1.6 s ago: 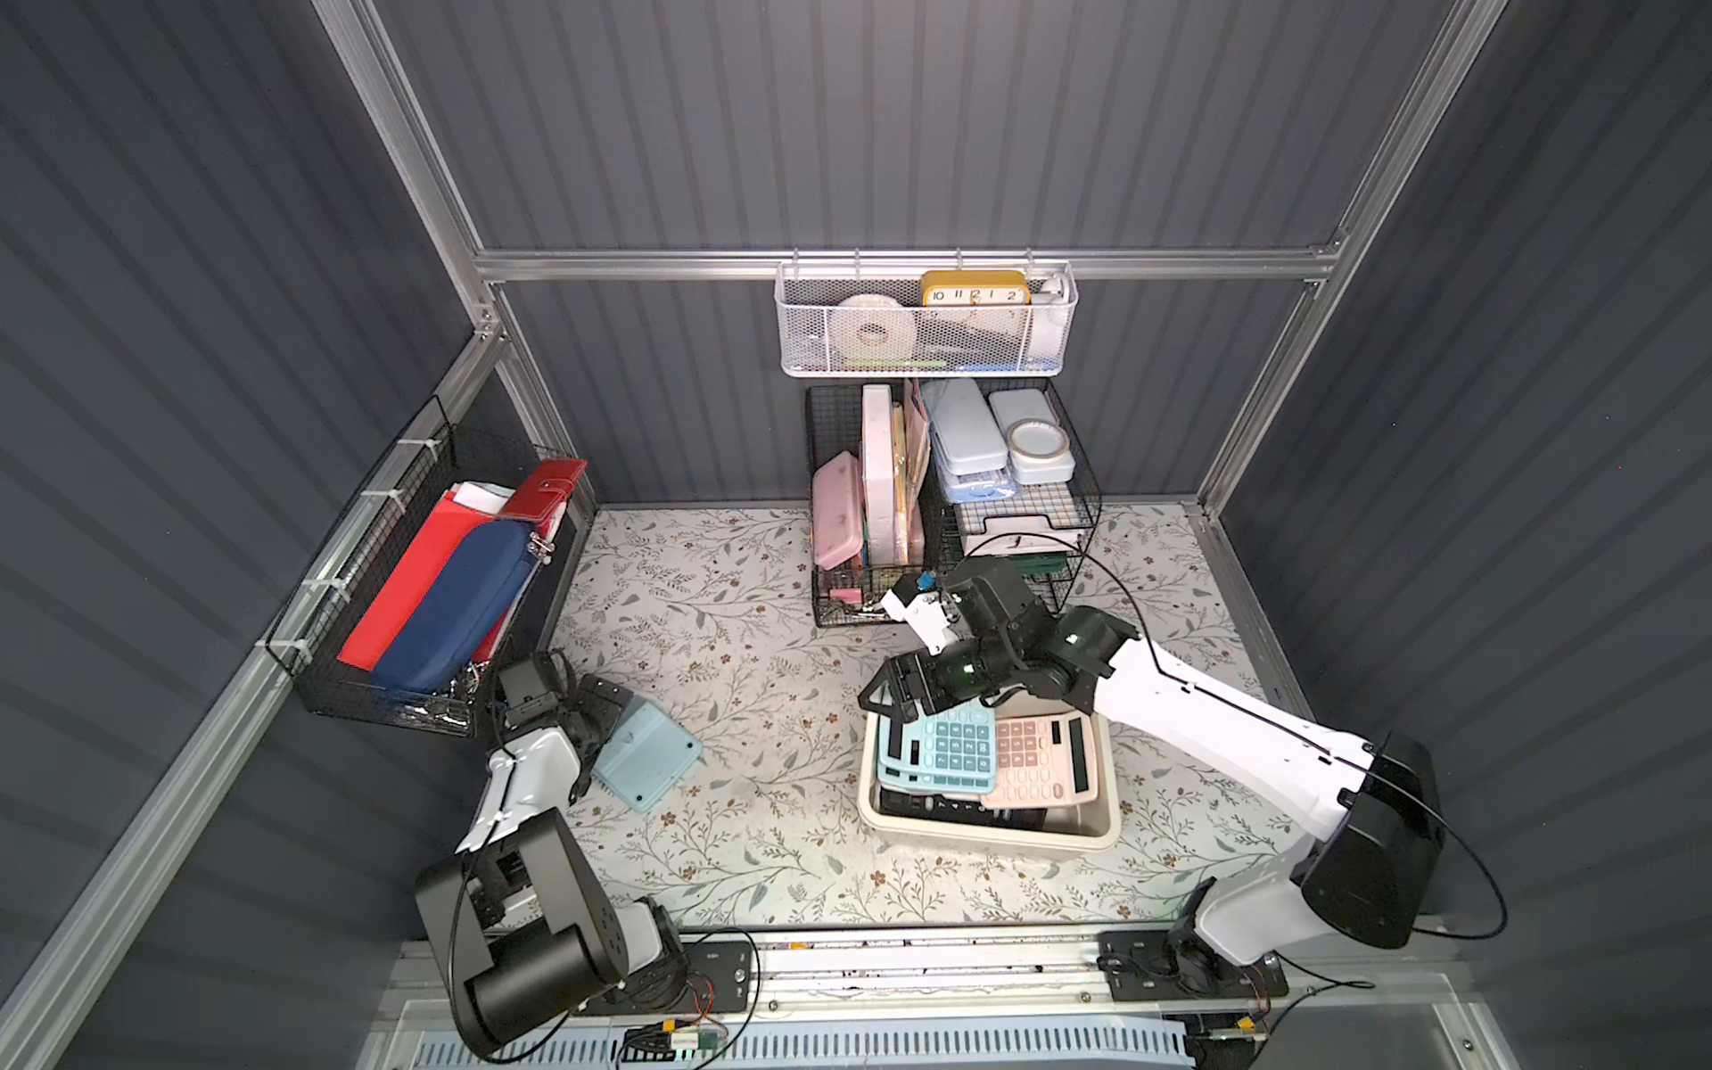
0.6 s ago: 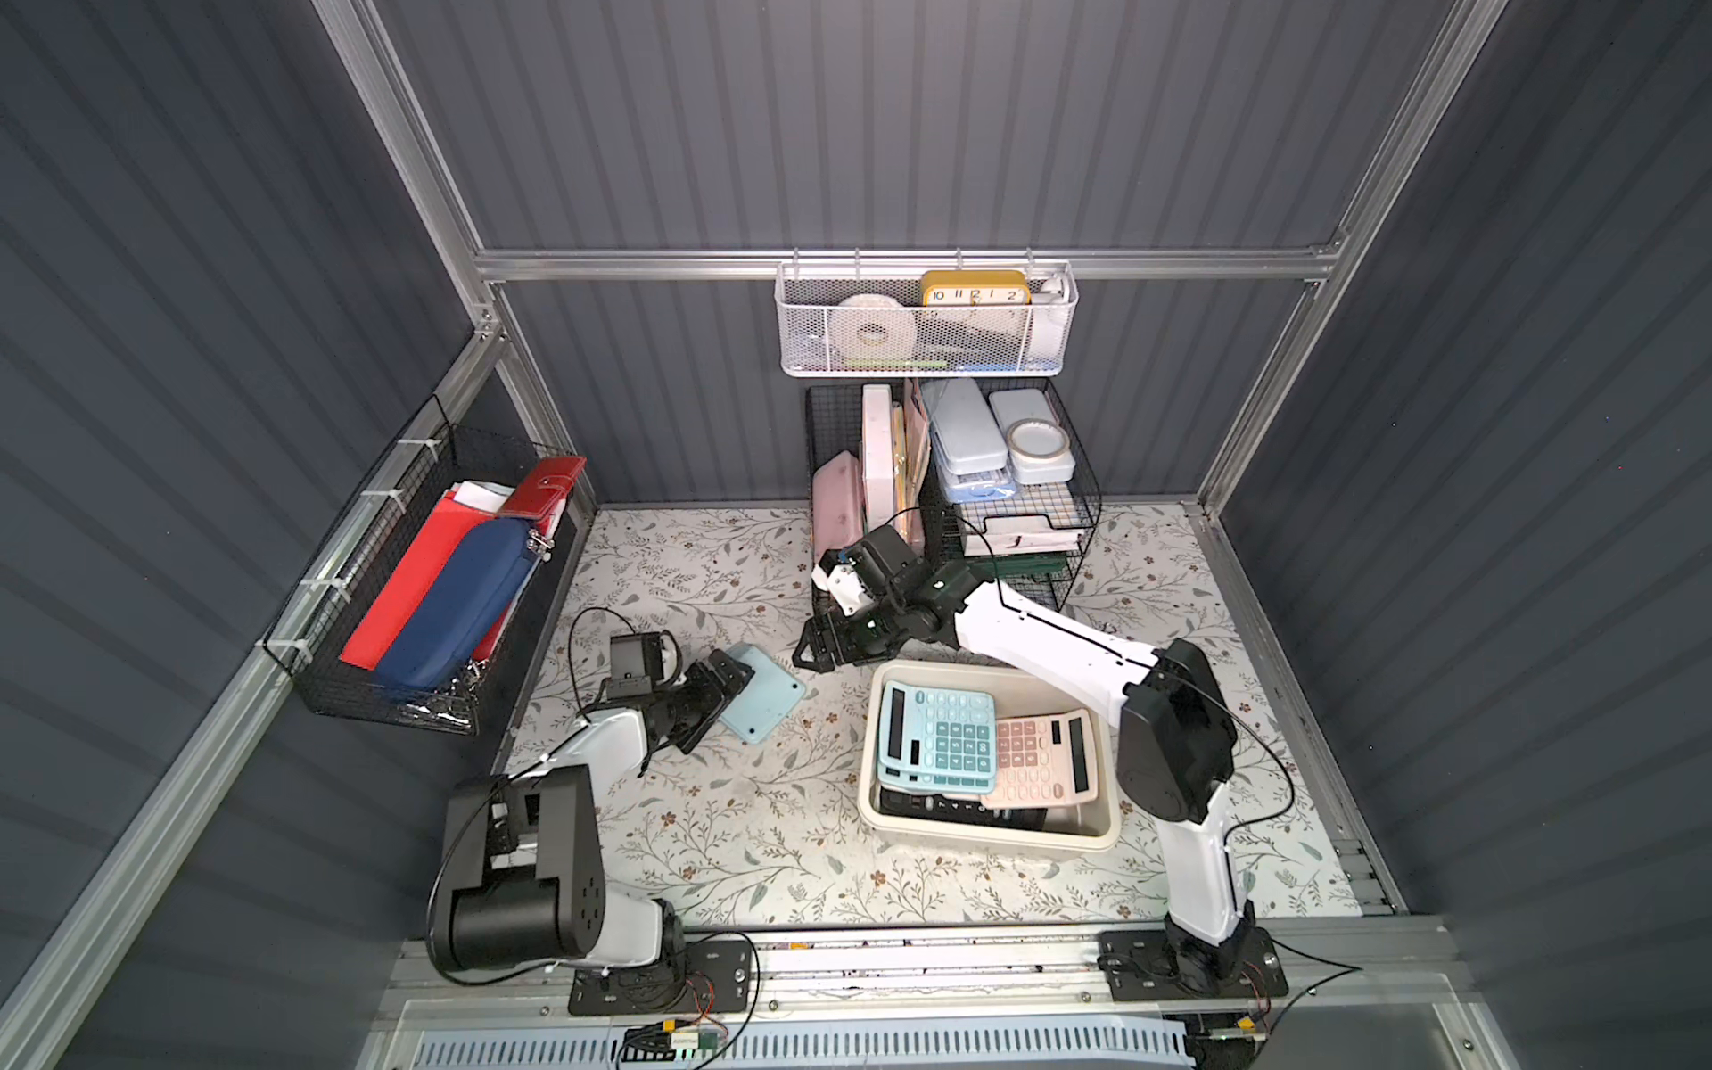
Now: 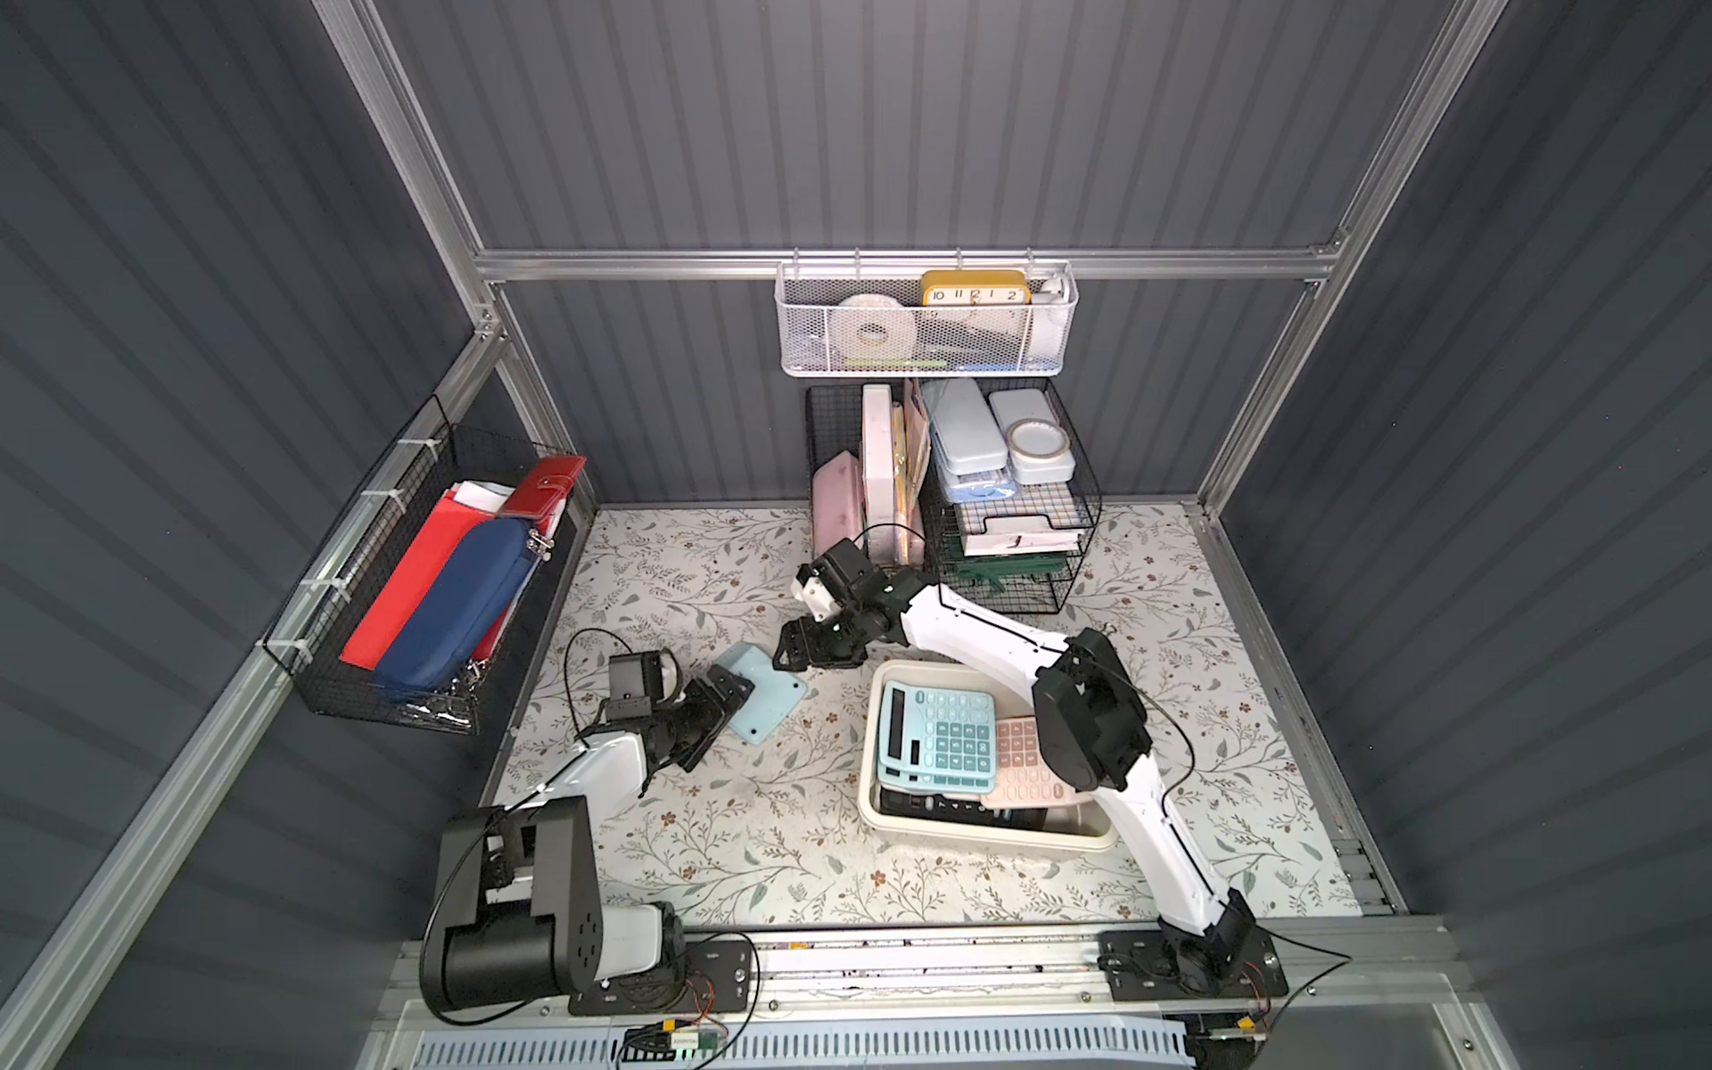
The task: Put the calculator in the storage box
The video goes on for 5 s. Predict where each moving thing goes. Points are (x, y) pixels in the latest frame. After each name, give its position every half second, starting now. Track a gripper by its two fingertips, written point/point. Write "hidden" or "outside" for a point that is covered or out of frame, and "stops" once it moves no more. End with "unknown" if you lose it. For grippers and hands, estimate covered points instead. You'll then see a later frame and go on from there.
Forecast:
light blue calculator: (757, 693) (749, 690) (741, 687) (733, 682) (741, 656) (765, 607) (876, 592) (984, 586) (1002, 620) (999, 628) (986, 637)
robot's left gripper: (713, 731)/(749, 688) (728, 719)/(752, 686) (740, 697)/(749, 682) (738, 708)/(743, 700) (723, 686)/(728, 679) (767, 629)/(774, 624) (878, 603)/(888, 601) (960, 639)/(971, 643) (988, 657)/(997, 662) (985, 660)/(993, 664) (970, 678)/(977, 681)
robot's right gripper: (774, 667)/(809, 665) (770, 683)/(795, 684) (763, 683)/(785, 686) (762, 685)/(784, 688) (760, 652)/(802, 658) (863, 578)/(912, 593) (1002, 549)/(1048, 582) (1057, 543)/(1090, 585) (1053, 554)/(1098, 583) (1023, 591)/(1058, 603) (1013, 605)/(1041, 613)

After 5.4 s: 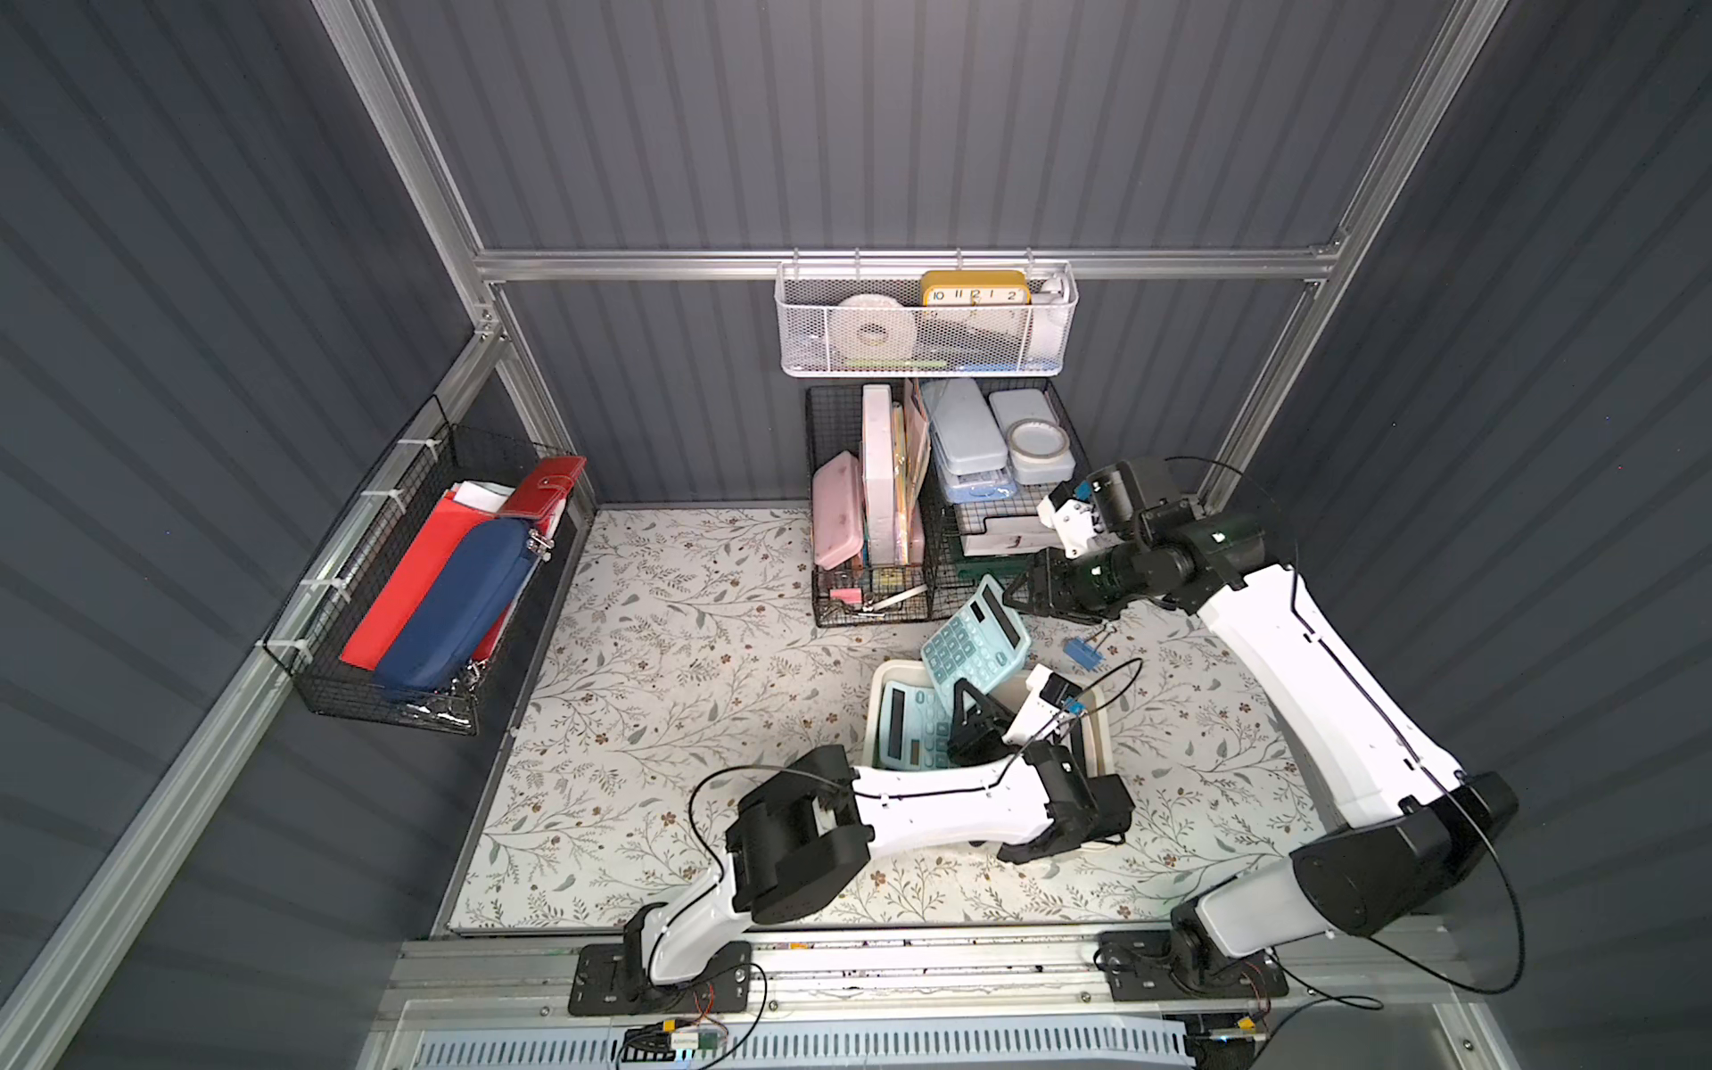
light blue calculator: (974, 645) (978, 638) (1012, 608) (1082, 599) (1088, 639) (1055, 702) (1030, 741) (1024, 750) stops
robot's left gripper: (964, 682)/(971, 684) (962, 680)/(968, 683) (936, 660)/(992, 675) (907, 647)/(979, 653) (827, 601)/(908, 592) (854, 560)/(923, 554) (869, 571)/(932, 566) (872, 575)/(934, 570) (868, 579)/(931, 573) (832, 579)/(899, 568) (790, 563)/(858, 549)
robot's right gripper: (1003, 602)/(1029, 607) (999, 615)/(1005, 615) (1055, 571)/(1061, 572) (1127, 588)/(1133, 591) (1136, 627)/(1142, 629) (1097, 696)/(1102, 699) (1078, 732)/(1083, 735) (1072, 733)/(1088, 743) (1086, 709)/(1113, 722) (1094, 657)/(1158, 673) (1125, 596)/(1191, 616)

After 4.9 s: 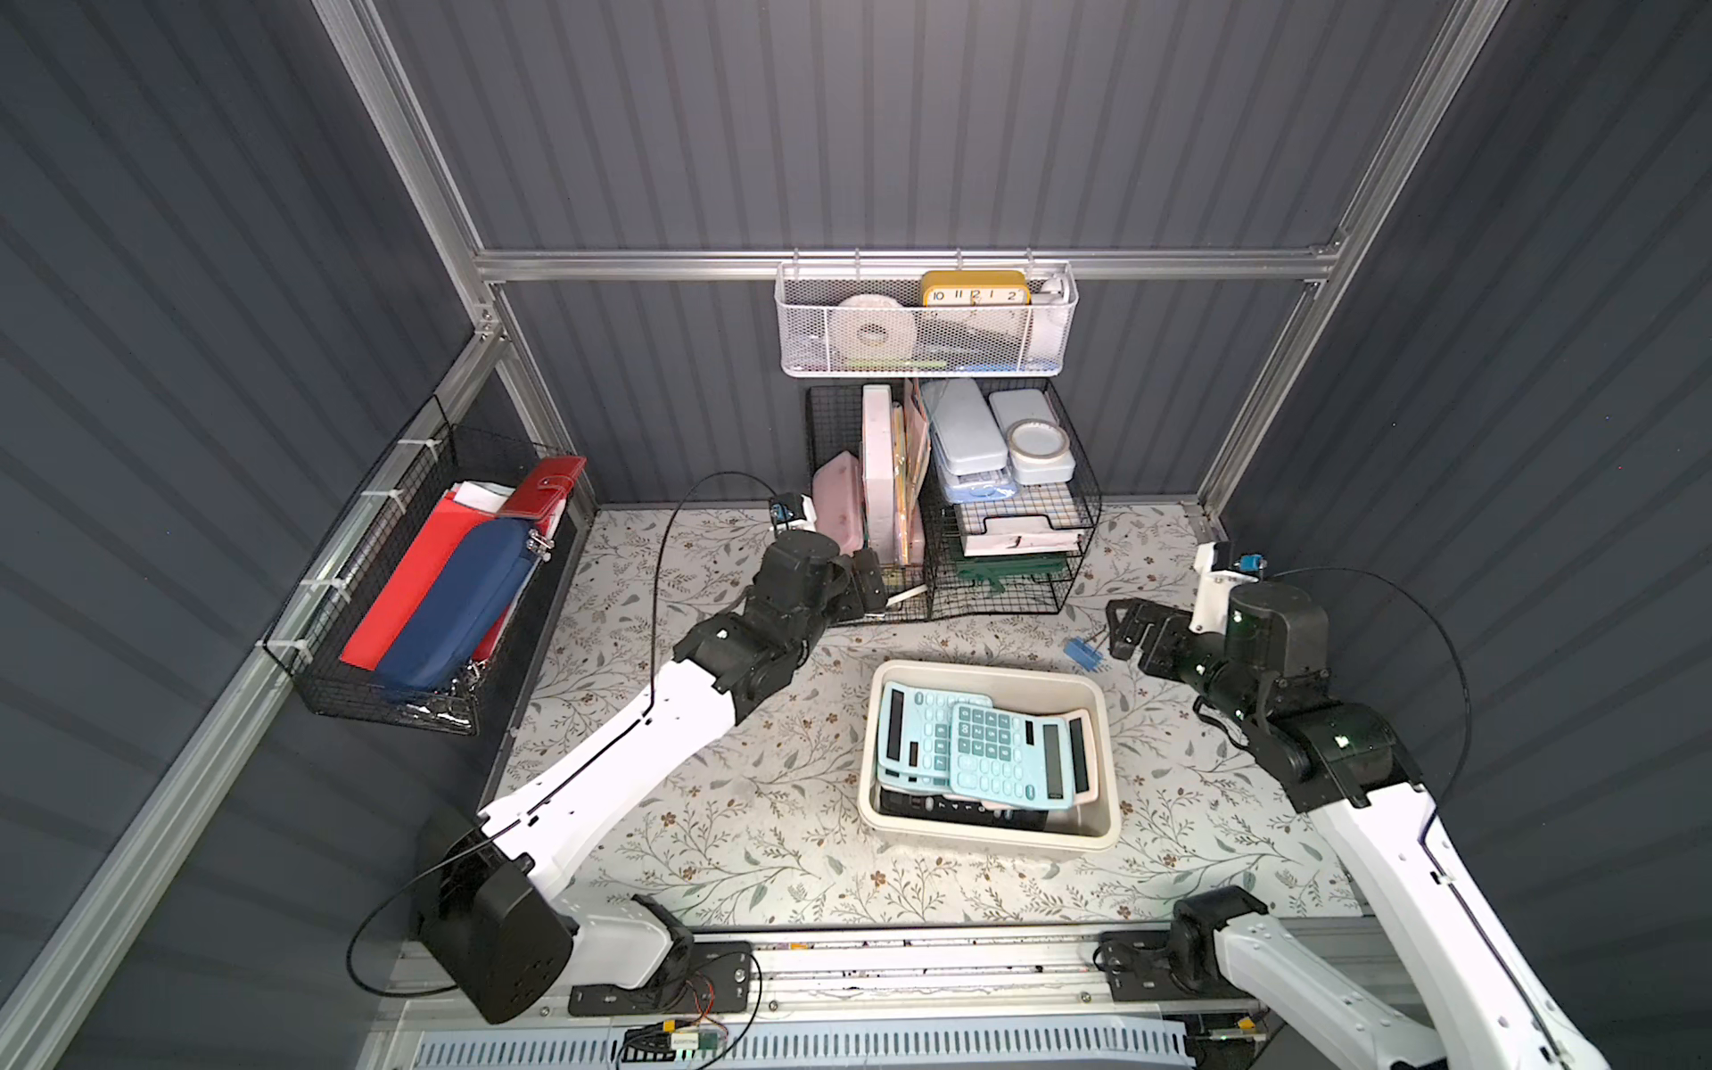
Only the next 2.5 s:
robot's left gripper: (801, 567)/(870, 554) (707, 566)/(771, 546) (687, 614)/(752, 606) (670, 634)/(737, 632) (640, 613)/(708, 607) (644, 589)/(708, 586)
robot's right gripper: (1110, 605)/(1178, 622) (1181, 594)/(1239, 627) (1168, 629)/(1222, 661) (1126, 627)/(1189, 644) (1110, 632)/(1175, 642) (1108, 620)/(1173, 627)

